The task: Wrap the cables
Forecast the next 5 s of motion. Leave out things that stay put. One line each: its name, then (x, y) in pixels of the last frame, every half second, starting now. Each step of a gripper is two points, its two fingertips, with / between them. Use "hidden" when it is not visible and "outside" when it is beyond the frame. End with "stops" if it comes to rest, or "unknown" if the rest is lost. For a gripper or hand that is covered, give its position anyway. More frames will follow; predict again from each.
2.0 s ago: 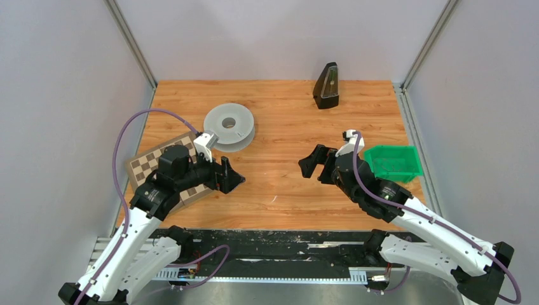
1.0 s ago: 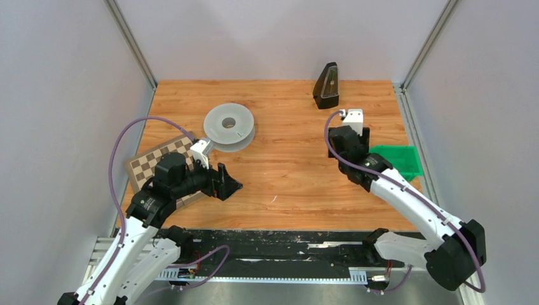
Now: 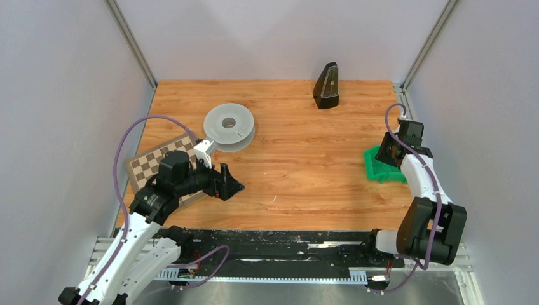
thin red wire: hidden hidden hidden hidden hidden hidden hidden hidden hidden (395, 138) (384, 116)
robot's right gripper: (377, 156)/(382, 159) (370, 160)/(378, 164) (370, 159)/(374, 161) (373, 160)/(373, 161) (376, 156)/(377, 157) (365, 155)/(377, 162) (366, 159)/(372, 163) (375, 158)/(375, 158) (381, 149)/(382, 149) (411, 105)/(412, 106) (400, 83)/(401, 83)

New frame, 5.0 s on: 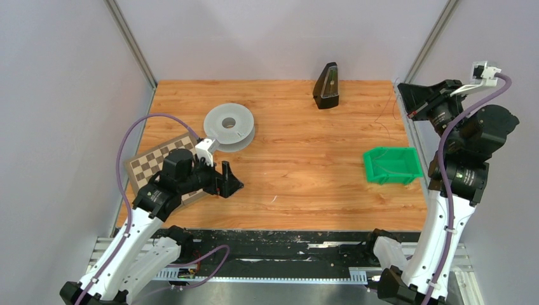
grey cable spool: (229, 127) (229, 127) (229, 127) (229, 127) (229, 126) (237, 128) (257, 140) (269, 161) (269, 169) stops
thin red wire: (387, 116) (325, 112) (329, 124) (343, 136) (348, 142) (349, 145) (349, 162) (349, 171) (348, 171) (345, 171) (342, 171)
robot's left gripper: (225, 178)/(242, 184) (218, 164)/(237, 168) (220, 131)/(237, 143) (235, 137)/(243, 152) (233, 134)/(238, 144) (234, 126)/(234, 126) (245, 127)/(245, 127) (258, 154)/(258, 154) (260, 156)/(262, 158) stops
robot's right gripper: (402, 83)/(402, 83) (330, 90)/(331, 90) (334, 107)/(334, 107) (353, 126)/(354, 125) (357, 129)/(358, 128) (360, 130)/(361, 130) (352, 144)/(353, 144) (346, 153)/(346, 153) (345, 153)/(345, 153) stops

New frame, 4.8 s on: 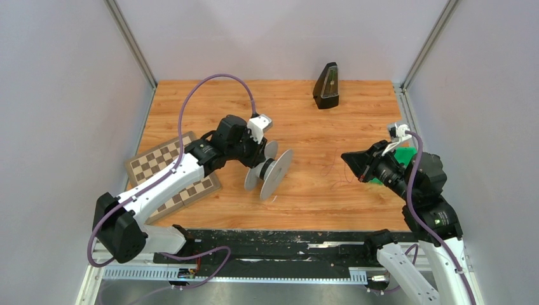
thin red wire: (344, 171) (339, 172) (334, 169) (332, 160) (332, 155) (334, 160) (325, 154) (304, 143) (297, 139) (309, 120) (320, 103)
robot's left gripper: (261, 156)/(265, 160) (261, 155)/(267, 160) (259, 138)/(267, 144) (283, 148)/(289, 159) (326, 163)/(331, 177) (337, 169)/(337, 169) (322, 156)/(322, 156) (293, 133)/(293, 133) (292, 136)/(292, 136) (273, 135)/(273, 135) (259, 142)/(259, 142)
robot's right gripper: (342, 154)/(342, 154) (341, 155)/(341, 155) (332, 152)/(332, 152) (335, 140)/(335, 141) (343, 140)/(343, 140) (344, 143)/(344, 143) (343, 152)/(350, 153) (321, 170)/(332, 167) (312, 171)/(322, 169) (320, 125)/(321, 125) (324, 86)/(325, 85)

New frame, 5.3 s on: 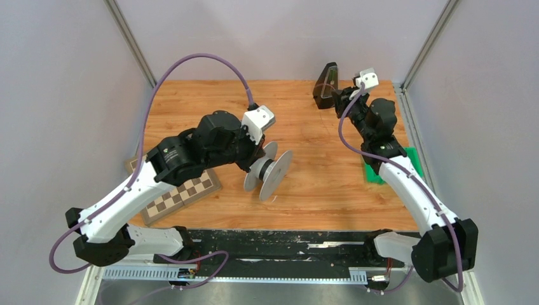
thin red wire: (321, 110) (298, 147) (286, 158) (279, 161) (280, 159) (277, 154) (276, 153) (276, 155) stops
robot's left gripper: (265, 153)/(265, 153) (272, 162)/(272, 162) (272, 167)/(272, 167) (268, 169)/(268, 169) (268, 171)/(268, 171) (265, 171)/(266, 172) (246, 163)/(259, 175) (241, 158)/(255, 167) (244, 158)/(256, 166) stops
robot's right gripper: (333, 91)/(335, 90) (316, 146)/(327, 141) (280, 168)/(287, 153) (274, 161)/(280, 144) (278, 164)/(283, 145) (270, 153)/(271, 152) (270, 157)/(270, 156) (272, 155)/(273, 154) stops

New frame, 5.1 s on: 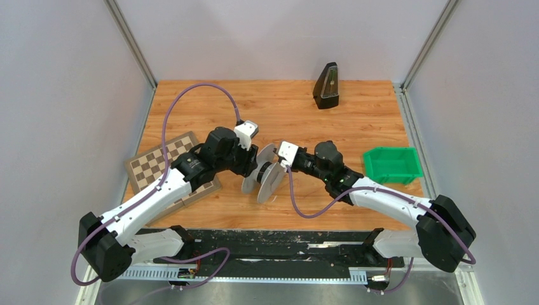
grey cable spool: (265, 173) (260, 179) (257, 181) (257, 181) (258, 185) (254, 181) (251, 173) (251, 172) (253, 175) (253, 179) (250, 173)
thin red wire: (275, 158) (272, 162) (273, 166) (273, 167) (275, 168) (282, 173) (289, 176) (303, 172) (313, 168) (309, 170) (304, 178)
robot's left gripper: (246, 159)/(257, 165) (250, 162)/(254, 165) (251, 167)/(253, 168) (252, 168)/(252, 168) (252, 170)/(252, 170) (248, 169)/(248, 169) (240, 158)/(240, 158) (239, 156)/(239, 156) (240, 160)/(240, 160) (239, 163)/(239, 163) (236, 159)/(236, 159)
robot's right gripper: (273, 151)/(274, 150) (273, 153)/(274, 152) (273, 157)/(273, 156) (273, 157)/(274, 156) (275, 159)/(276, 158) (288, 164)/(290, 161) (289, 185)/(297, 171) (277, 197)/(284, 182) (272, 197)/(279, 178) (287, 178)/(287, 178) (296, 183)/(297, 182)

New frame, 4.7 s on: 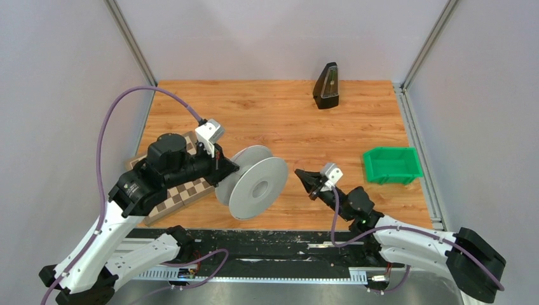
grey cable spool: (252, 182) (248, 164) (256, 153) (245, 147) (240, 160) (242, 172) (246, 180) (252, 182) (259, 183) (264, 173) (268, 164)
thin red wire: (303, 173) (305, 183) (306, 180) (250, 187) (241, 182) (245, 182) (259, 174) (266, 170) hidden hidden hidden
robot's left gripper: (238, 166)/(238, 166) (232, 151)/(232, 151) (235, 143)/(235, 143) (227, 138)/(227, 138) (226, 149)/(226, 149) (233, 161)/(233, 161) (238, 167)/(238, 167) (239, 169)/(239, 169) (243, 166)/(243, 166) (242, 157)/(242, 157) (245, 149)/(245, 149)
robot's right gripper: (294, 172)/(295, 171) (298, 187)/(299, 187) (289, 198)/(289, 198) (245, 202)/(246, 201) (239, 197)/(240, 196) (243, 194)/(243, 193) (253, 176)/(254, 175) (283, 167)/(283, 166) (286, 183)/(287, 181) (284, 188)/(289, 179) (276, 199)/(283, 181)

